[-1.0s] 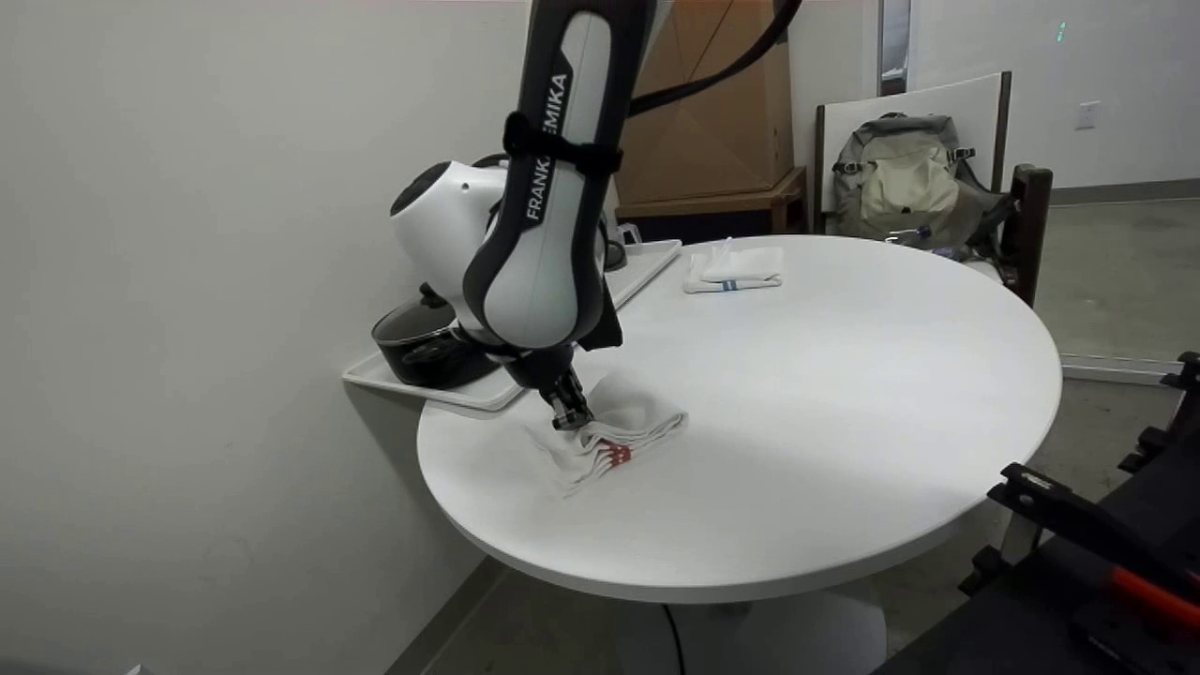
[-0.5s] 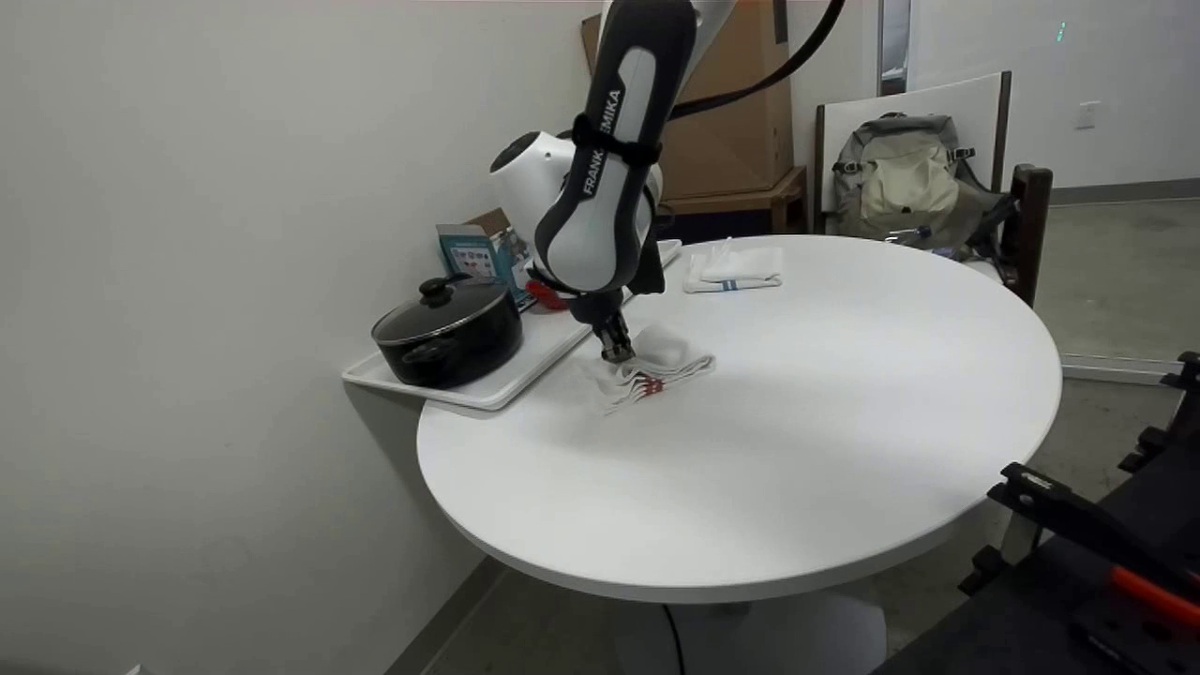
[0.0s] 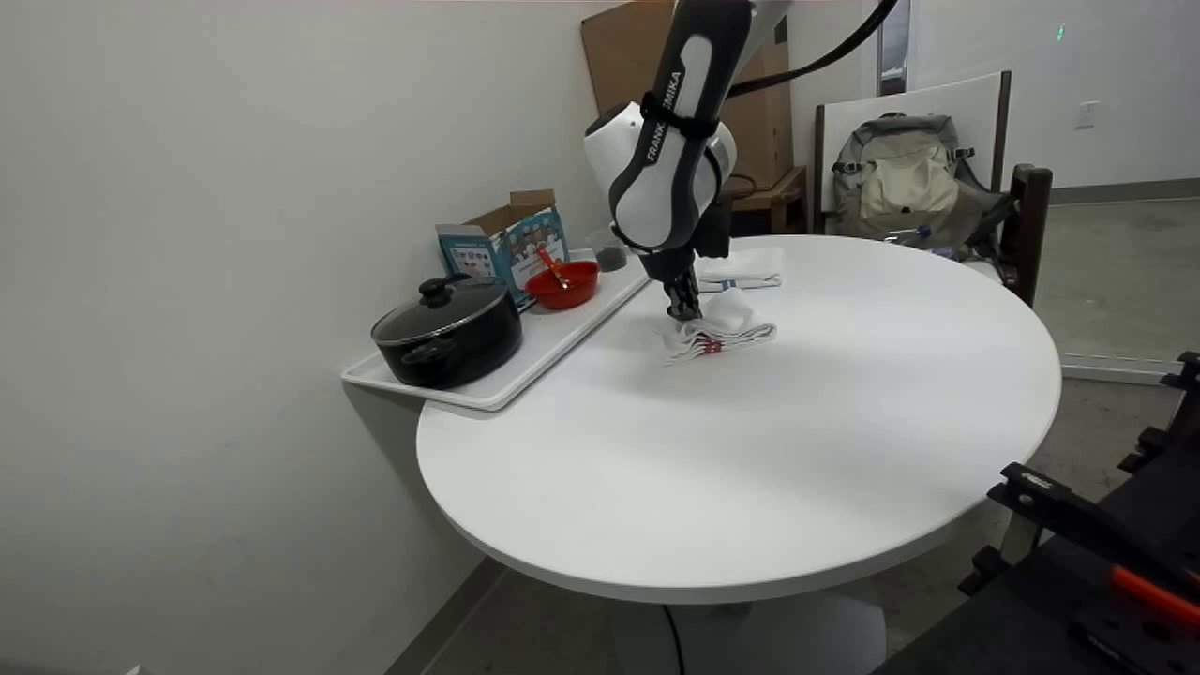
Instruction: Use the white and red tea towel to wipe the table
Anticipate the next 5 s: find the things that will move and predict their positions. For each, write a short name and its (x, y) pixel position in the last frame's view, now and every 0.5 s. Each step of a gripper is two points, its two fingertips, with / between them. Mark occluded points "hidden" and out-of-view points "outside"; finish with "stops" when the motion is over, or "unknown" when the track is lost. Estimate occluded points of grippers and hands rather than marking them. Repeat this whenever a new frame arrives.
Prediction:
white and red tea towel: (714, 326) (730, 343) (685, 396) (641, 467) (639, 501) (729, 424) (823, 341) (843, 330) (811, 352) (736, 402) (713, 435)
gripper: (700, 326)/(700, 329) (718, 336)/(718, 340) (673, 391)/(673, 395) (620, 468)/(621, 472) (619, 495)/(621, 500) (721, 410)/(722, 414) (800, 334)/(801, 337) (833, 310)/(833, 313) (809, 346)/(810, 349) (713, 395)/(713, 398) (685, 439)/(686, 443)

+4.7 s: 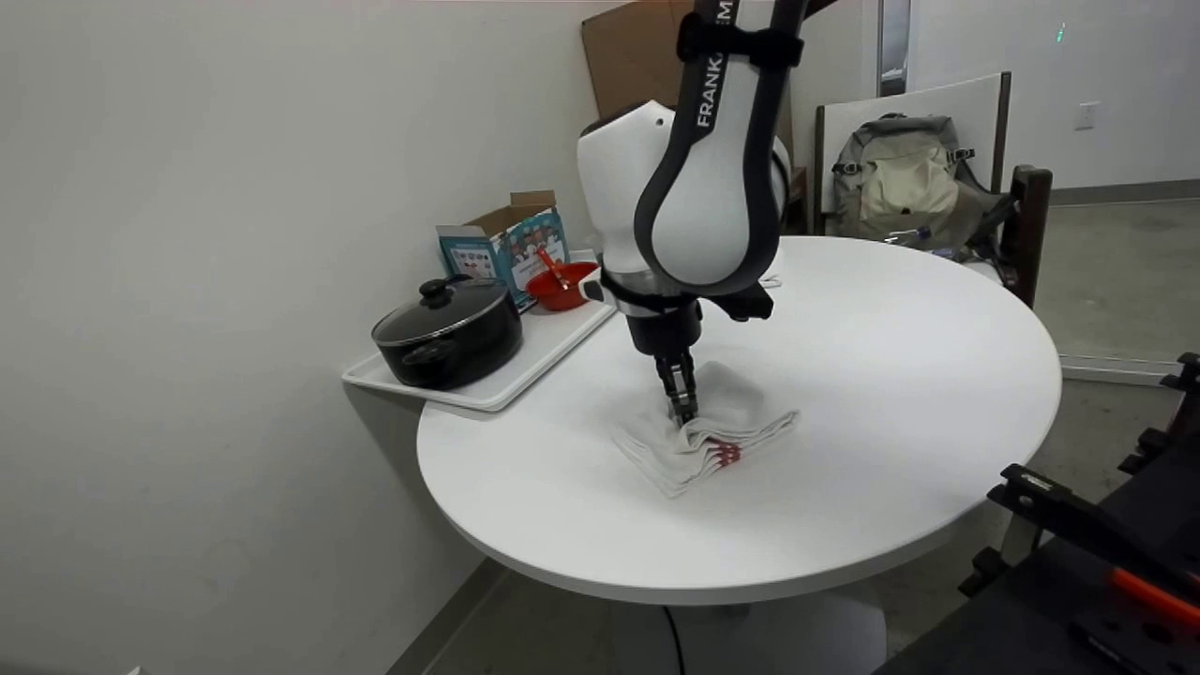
white and red tea towel: (701, 431) (723, 438) (780, 392) (843, 346) (848, 371) (839, 412) (830, 454) (768, 492) (647, 514) (598, 463) (647, 390)
gripper: (688, 424)/(689, 428) (698, 435)/(700, 439) (762, 392)/(764, 396) (828, 339)/(829, 342) (859, 332)/(860, 335) (853, 365)/(854, 367) (813, 435)/(816, 438) (749, 479)/(753, 483) (629, 502)/(632, 507) (580, 458)/(581, 463) (635, 378)/(635, 395)

